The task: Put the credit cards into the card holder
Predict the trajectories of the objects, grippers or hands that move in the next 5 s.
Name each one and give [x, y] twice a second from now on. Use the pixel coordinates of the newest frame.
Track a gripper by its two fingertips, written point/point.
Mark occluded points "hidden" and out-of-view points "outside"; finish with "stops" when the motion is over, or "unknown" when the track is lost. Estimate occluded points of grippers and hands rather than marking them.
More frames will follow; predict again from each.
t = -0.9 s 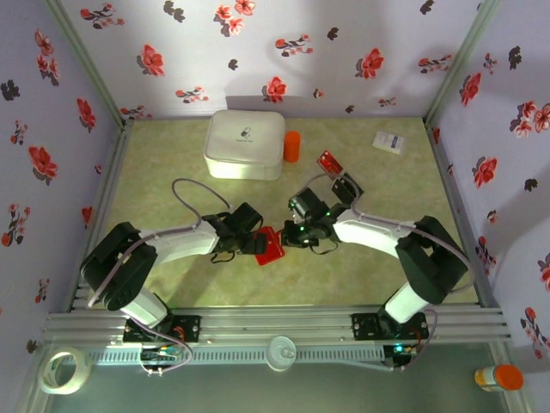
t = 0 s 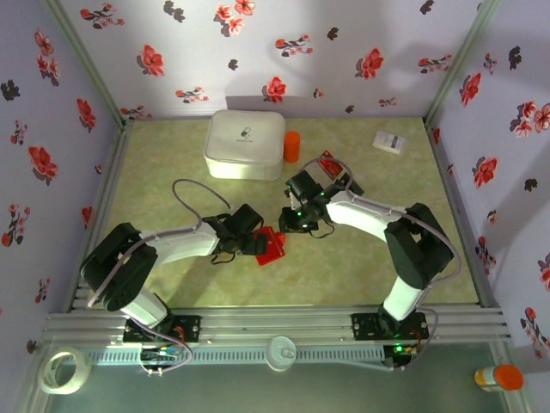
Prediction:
robot's right gripper: [283, 229]/[289, 229] [285, 232]/[286, 232] [277, 232]/[278, 232] [271, 240]/[271, 240] [270, 240]/[271, 240] [271, 240]/[271, 240] [270, 240]/[270, 240] stops

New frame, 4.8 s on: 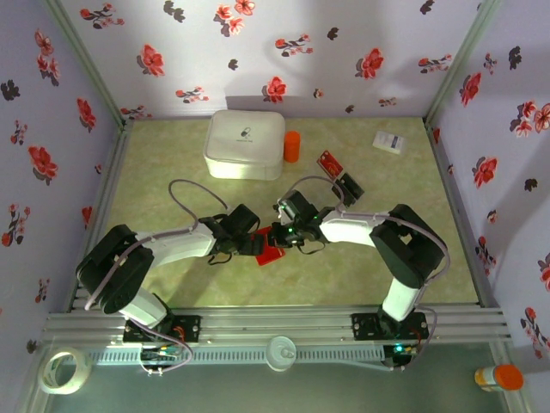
robot's left gripper: [227, 244]/[256, 245] [227, 244]/[257, 245] [228, 240]/[257, 241] [221, 213]/[251, 210] [211, 211]/[241, 206] [190, 202]/[221, 195] [147, 194]/[181, 187] [131, 208]/[163, 199] [144, 199]/[174, 194] [148, 195]/[179, 192] [148, 193]/[178, 190]
robot's right gripper: [270, 244]/[270, 244] [270, 244]/[270, 244] [273, 247]/[273, 247] [279, 249]/[280, 249] [271, 223]/[287, 227] [337, 191]/[366, 201] [395, 190]/[422, 209] [394, 193]/[421, 207] [388, 186]/[417, 198] [377, 192]/[406, 201] [374, 190]/[403, 197]

